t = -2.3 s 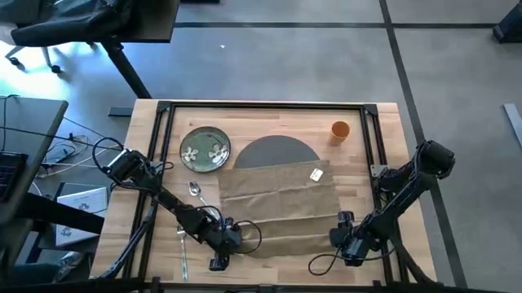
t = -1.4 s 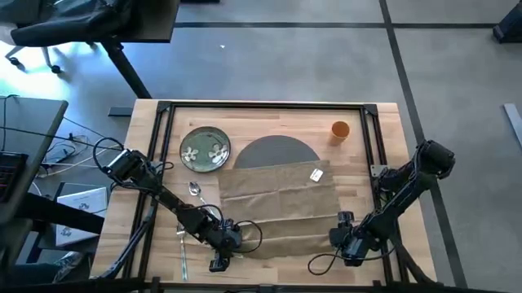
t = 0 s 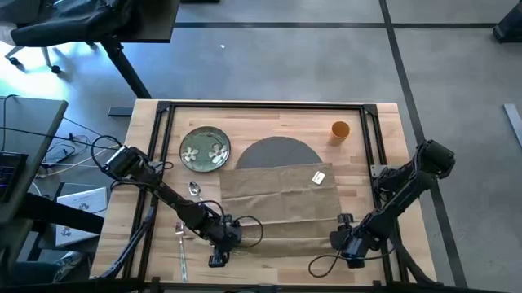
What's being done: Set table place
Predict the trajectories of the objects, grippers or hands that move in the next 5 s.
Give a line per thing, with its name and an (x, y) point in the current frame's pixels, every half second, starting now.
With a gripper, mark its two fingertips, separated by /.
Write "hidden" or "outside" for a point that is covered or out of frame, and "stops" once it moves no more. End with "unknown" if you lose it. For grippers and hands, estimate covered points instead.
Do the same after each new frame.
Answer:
tan cloth napkin: (281, 212) (283, 212) (284, 212) (285, 212) (285, 212) (285, 208) (285, 201) (285, 198) stops
left gripper: (231, 247)/(232, 245) (231, 247)/(232, 245) (231, 247)/(232, 245) (231, 248)/(231, 245) (227, 246)/(228, 244) (227, 229)/(228, 226) (231, 195)/(231, 192) (232, 184)/(232, 181) (232, 182)/(232, 180) (233, 184)/(233, 177) (239, 192)/(239, 184)
right gripper: (336, 248)/(335, 245) (341, 247)/(340, 244) (344, 252)/(343, 248) (344, 252)/(343, 248) (342, 245)/(341, 241) (339, 226)/(338, 223) (335, 199)/(335, 195) (331, 186)/(332, 183) (328, 182)/(329, 179) (329, 185)/(329, 178) (329, 189)/(329, 182)

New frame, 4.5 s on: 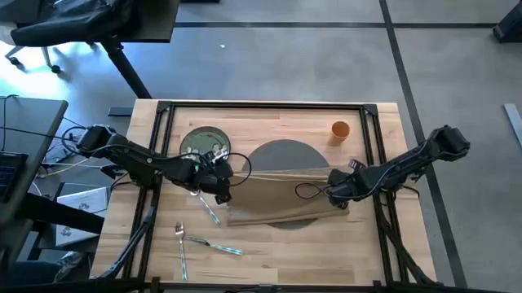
left gripper: (233, 184)/(233, 177) (239, 192)/(239, 184) (244, 199)/(244, 190) (249, 205)/(249, 195) (252, 202)/(251, 192) (253, 199)/(252, 190) (251, 194)/(251, 185) (250, 189)/(249, 181) (245, 195)/(246, 188) (240, 210)/(240, 203) (237, 217)/(238, 212)
right gripper: (329, 185)/(329, 178) (329, 189)/(329, 182) (329, 194)/(329, 186) (328, 196)/(328, 188) (323, 189)/(323, 182) (318, 184)/(319, 177) (316, 186)/(318, 177) (313, 187)/(316, 177) (316, 196)/(318, 185) (321, 208)/(322, 198) (326, 214)/(327, 208)

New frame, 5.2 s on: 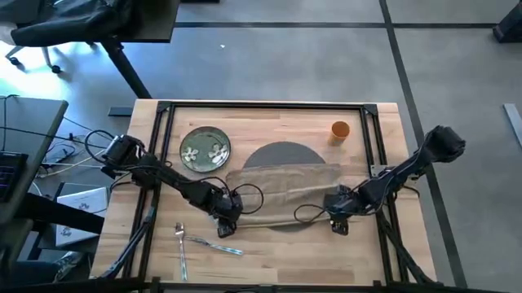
tan cloth napkin: (285, 195) (278, 199) (278, 199) (277, 199) (277, 199) (277, 201) (277, 202) (277, 202) (277, 203) (277, 207) (277, 218)
round gray placemat: (285, 186) (276, 190) (275, 190) (275, 190) (275, 190) (275, 192) (274, 193) (275, 193) (275, 194) (276, 198) (276, 212)
left gripper: (237, 217)/(237, 214) (229, 219)/(230, 216) (226, 223)/(227, 219) (223, 228)/(225, 222) (220, 232)/(222, 225) (221, 232)/(223, 226) (222, 231)/(223, 227) (223, 232)/(224, 228) (224, 232)/(225, 229) (223, 235)/(224, 233) (221, 242)/(222, 239)
right gripper: (329, 215)/(329, 212) (330, 218)/(330, 214) (330, 220)/(330, 216) (329, 222)/(329, 218) (329, 225)/(328, 220) (329, 225)/(328, 220) (329, 225)/(328, 221) (329, 225)/(328, 222) (330, 226)/(329, 223) (331, 229)/(330, 226) (333, 235)/(332, 232)

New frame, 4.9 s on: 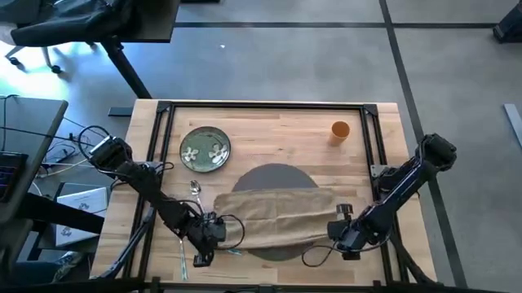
tan cloth napkin: (277, 219) (277, 212) (276, 205) stops
left gripper: (219, 246)/(220, 243) (226, 226)/(226, 223) (228, 207)/(228, 204) (230, 203)/(230, 200) (230, 203)/(230, 200) (230, 203)/(230, 197) (231, 208)/(231, 200) (234, 210)/(234, 202) (239, 208)/(238, 200) (247, 205)/(246, 197) (255, 203)/(254, 195)
right gripper: (334, 239)/(333, 236) (328, 218)/(329, 215) (323, 199)/(324, 196) (322, 194)/(323, 191) (321, 192)/(322, 189) (321, 193)/(322, 185) (321, 198)/(322, 189) (320, 202)/(320, 193) (319, 202)/(319, 193) (325, 201)/(326, 191) (330, 200)/(333, 188)

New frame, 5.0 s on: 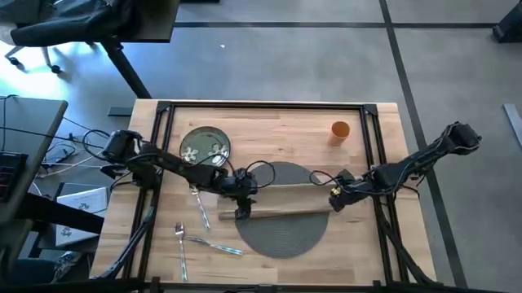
tan cloth napkin: (276, 201) (276, 201) (276, 201) (276, 201) (276, 201) (276, 200) (274, 197) (269, 195) (264, 191) (267, 191) (276, 190)
round gray placemat: (281, 210) (281, 210) (281, 210) (281, 210) (281, 210) (281, 209) (281, 207) (282, 207) (282, 207) (284, 207) (292, 207)
left gripper: (255, 203)/(254, 195) (269, 203)/(269, 195) (277, 199)/(276, 193) (280, 196)/(279, 190) (279, 197)/(278, 190) (278, 200)/(277, 193) (279, 201)/(278, 195) (281, 201)/(280, 194) (280, 200)/(279, 194) (276, 204)/(276, 197) (287, 202)/(286, 195)
right gripper: (330, 200)/(333, 188) (329, 200)/(331, 188) (329, 199)/(331, 188) (329, 197)/(331, 189) (329, 196)/(329, 192) (328, 196)/(329, 193) (324, 195)/(325, 192) (310, 188)/(311, 185) (301, 179)/(302, 176) (306, 177)/(307, 174) (312, 171)/(313, 168)

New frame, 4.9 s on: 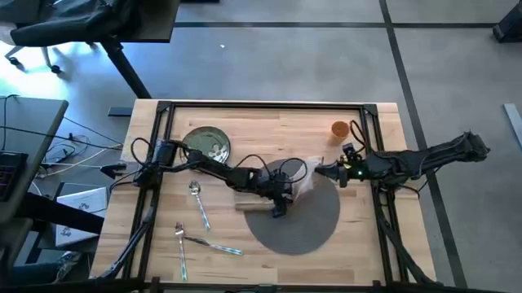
left gripper: (292, 202)/(291, 195) (268, 201)/(267, 194) (252, 200)/(252, 193) (249, 200)/(249, 193) (246, 200)/(246, 193) (244, 197)/(243, 190) (243, 195)/(242, 189) (243, 195)/(242, 189) (247, 197)/(247, 191) (255, 200)/(254, 194) (254, 202)/(253, 195)
right gripper: (314, 170)/(315, 168) (303, 173)/(304, 170) (291, 176)/(291, 174) (275, 182)/(276, 180) (259, 188)/(260, 185) (255, 187)/(256, 184) (254, 188)/(254, 185) (253, 189)/(254, 185) (262, 190)/(264, 184) (277, 193)/(280, 184) (285, 197)/(287, 187)

